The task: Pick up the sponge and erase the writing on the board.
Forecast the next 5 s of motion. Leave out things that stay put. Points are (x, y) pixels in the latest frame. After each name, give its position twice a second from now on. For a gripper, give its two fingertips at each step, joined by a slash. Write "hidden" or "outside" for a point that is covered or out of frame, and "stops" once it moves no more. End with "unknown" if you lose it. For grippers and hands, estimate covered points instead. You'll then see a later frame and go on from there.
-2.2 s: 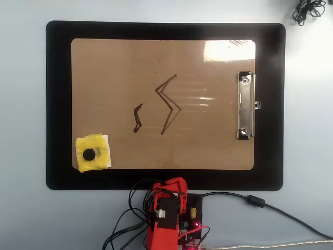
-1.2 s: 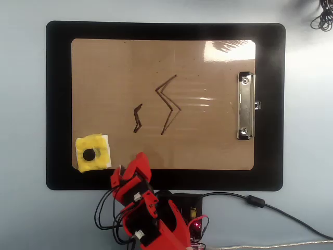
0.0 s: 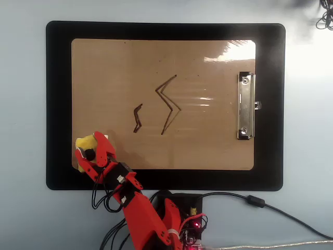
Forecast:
yellow sponge with black knob: (93, 153) (93, 153) (93, 153) (94, 152) (102, 150) (143, 140) (148, 136) (144, 133) (144, 137) (151, 143) (151, 144)
red robot gripper: (78, 149)/(96, 132) (78, 155)/(94, 137) (78, 160)/(92, 142) (81, 156)/(91, 142) (92, 150)/(100, 140) (134, 136)/(145, 131) (139, 130)/(150, 126) (135, 126)/(144, 122) (134, 128)/(143, 124) (143, 134)/(152, 130) (144, 135)/(153, 132)

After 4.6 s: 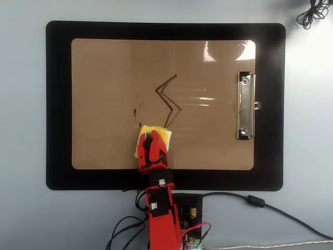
yellow sponge with black knob: (152, 143) (151, 144) (149, 137) (147, 129) (148, 128) (148, 135) (142, 134) (143, 127) (143, 119) (166, 134) (170, 134)
red robot gripper: (145, 134)/(153, 131) (144, 135)/(152, 132) (141, 127)/(150, 124) (138, 120)/(147, 117) (140, 119)/(149, 115) (140, 125)/(149, 122) (133, 124)/(142, 121) (134, 117)/(143, 113) (135, 109)/(145, 106) (160, 122)/(169, 121) (163, 122)/(173, 121)

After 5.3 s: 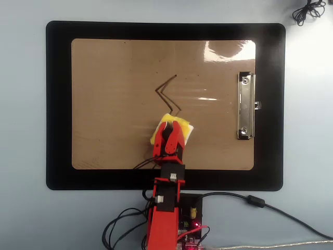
yellow sponge with black knob: (172, 133) (177, 121) (181, 114) (183, 120) (175, 142) (169, 140) (165, 145) (167, 142) (169, 138) (172, 133) (177, 104)
red robot gripper: (165, 122)/(175, 121) (172, 109)/(181, 108) (177, 102)/(186, 101) (177, 107)/(187, 107) (169, 130)/(178, 129) (163, 128)/(172, 127) (158, 134)/(168, 132) (160, 131)/(169, 130) (163, 126)/(172, 125) (166, 122)/(175, 120) (171, 91)/(180, 90)

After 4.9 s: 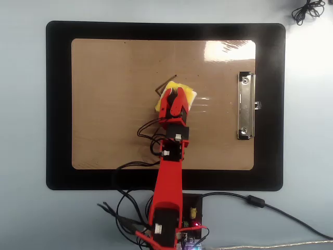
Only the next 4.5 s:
yellow sponge with black knob: (176, 101) (180, 116) (182, 114) (183, 95) (170, 70) (161, 71) (158, 105) (143, 124) (121, 134) (98, 144)
red robot gripper: (170, 89)/(180, 87) (175, 103)/(184, 102) (177, 101)/(186, 101) (181, 82)/(190, 83) (168, 56)/(177, 56) (157, 57)/(167, 57) (155, 92)/(164, 92) (138, 110)/(150, 108) (113, 116)/(129, 112) (88, 123)/(108, 116)

